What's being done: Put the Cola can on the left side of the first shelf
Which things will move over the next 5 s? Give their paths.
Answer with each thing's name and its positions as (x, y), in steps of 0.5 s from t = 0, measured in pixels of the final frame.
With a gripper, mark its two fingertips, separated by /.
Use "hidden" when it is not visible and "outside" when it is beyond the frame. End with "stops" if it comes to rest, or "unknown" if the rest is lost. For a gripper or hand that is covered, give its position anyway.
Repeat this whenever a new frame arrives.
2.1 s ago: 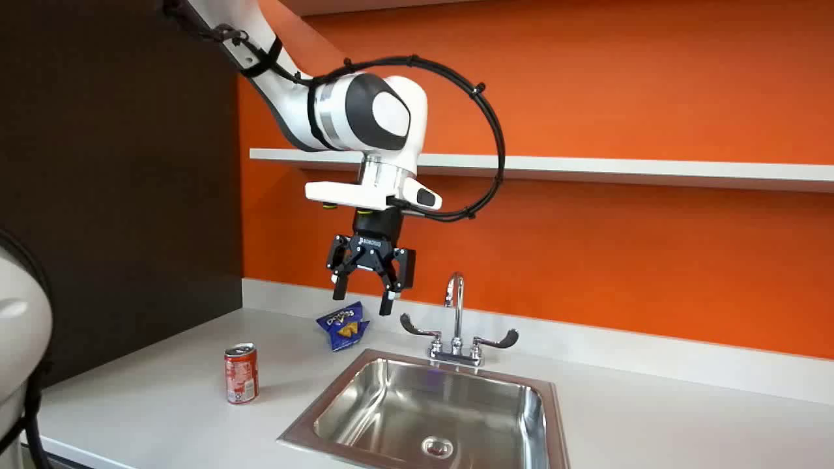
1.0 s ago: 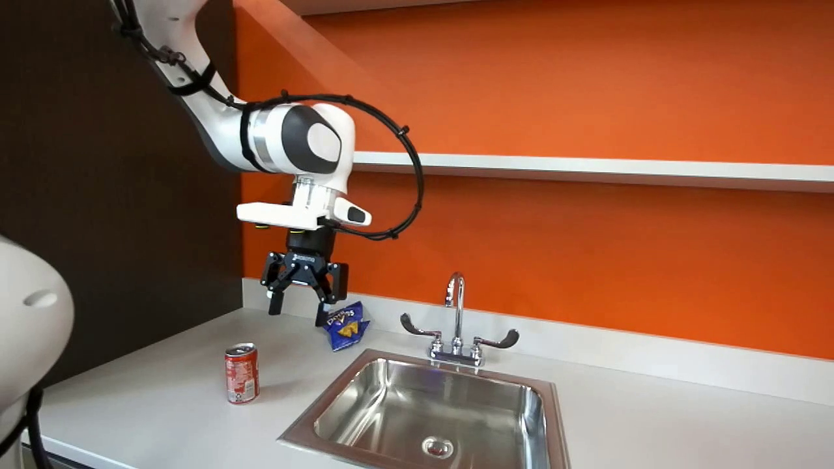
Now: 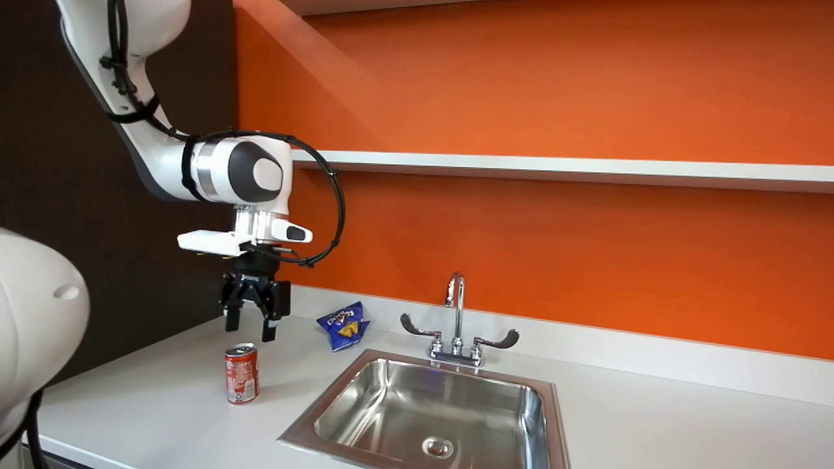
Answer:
gripper: (270, 339)/(234, 331) (243, 363)/(206, 355) (232, 376)/(193, 368) (225, 383)/(184, 376) (220, 383)/(178, 376) (226, 383)/(187, 375) (231, 388)/(194, 378) (242, 381)/(211, 366) (250, 376)/(219, 360) (258, 374)/(228, 358) (254, 374)/(234, 362)

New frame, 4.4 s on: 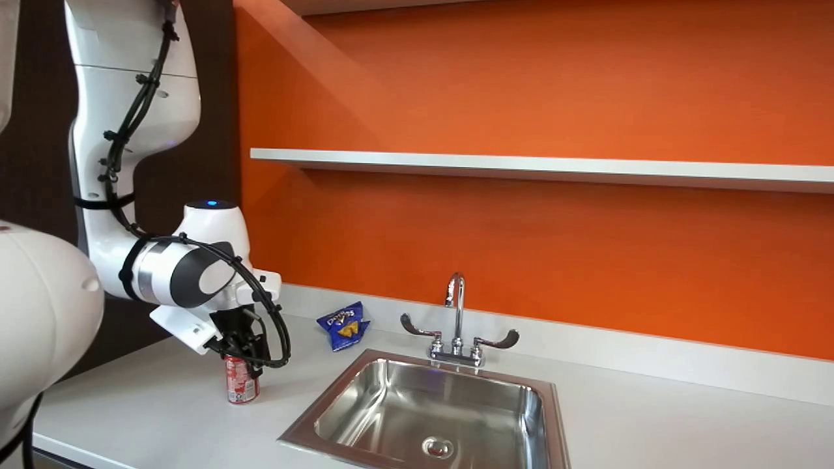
red cola can: (241, 374) (242, 373) (242, 371) (258, 365) (278, 350) (275, 298) (256, 255) (258, 213) (258, 168) (267, 125) (285, 118)
gripper: (257, 374)/(227, 357) (255, 374)/(234, 363) (256, 374)/(236, 362) (271, 368)/(252, 356) (292, 353)/(271, 344) (292, 301)/(270, 295) (269, 257)/(249, 250) (273, 214)/(253, 207) (273, 168)/(254, 161) (282, 123)/(262, 116) (299, 106)/(280, 101)

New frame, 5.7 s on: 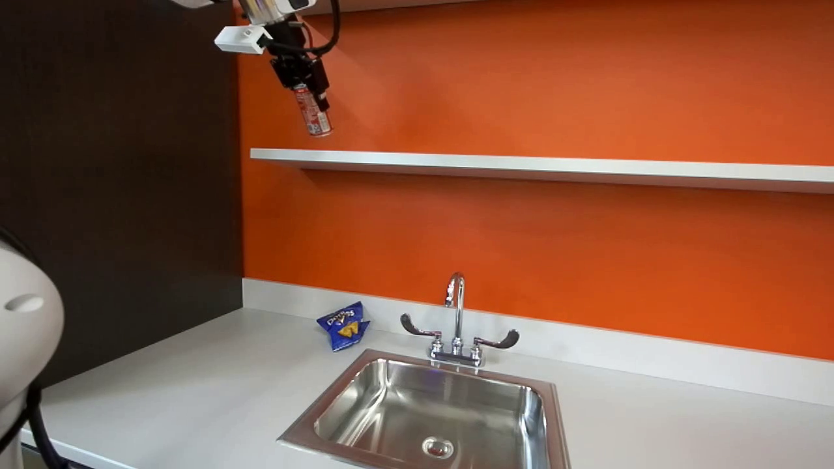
red cola can: (313, 111) (319, 115) (323, 121) (331, 123) (336, 126) (341, 130) stops
gripper: (326, 108)/(308, 106) (334, 111)/(317, 110) (335, 121)/(319, 120) (345, 122)/(329, 121) (348, 128)/(333, 127) (351, 130)/(336, 129) (357, 127)/(337, 125) (359, 127)/(338, 126) (355, 126)/(334, 126) (347, 119)/(325, 119) (331, 120)/(306, 121)

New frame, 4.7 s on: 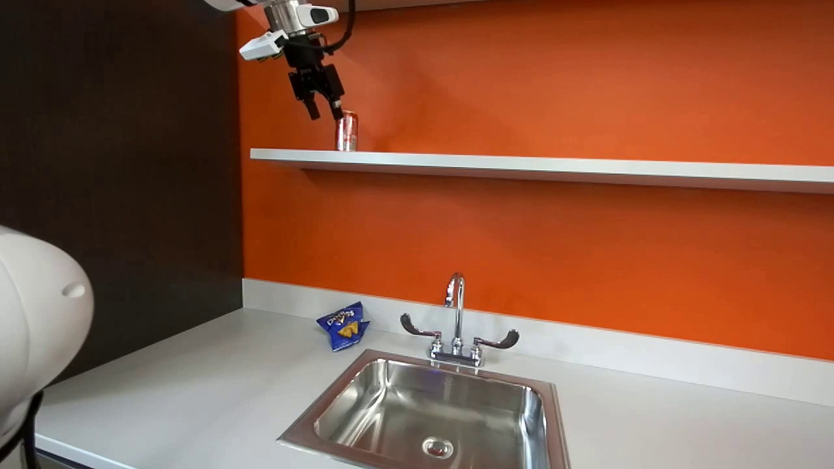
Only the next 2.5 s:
gripper: (341, 118)/(318, 119) (320, 127)/(292, 130) (318, 152)/(283, 160) (317, 198)/(276, 204) (302, 250)/(258, 250) unknown

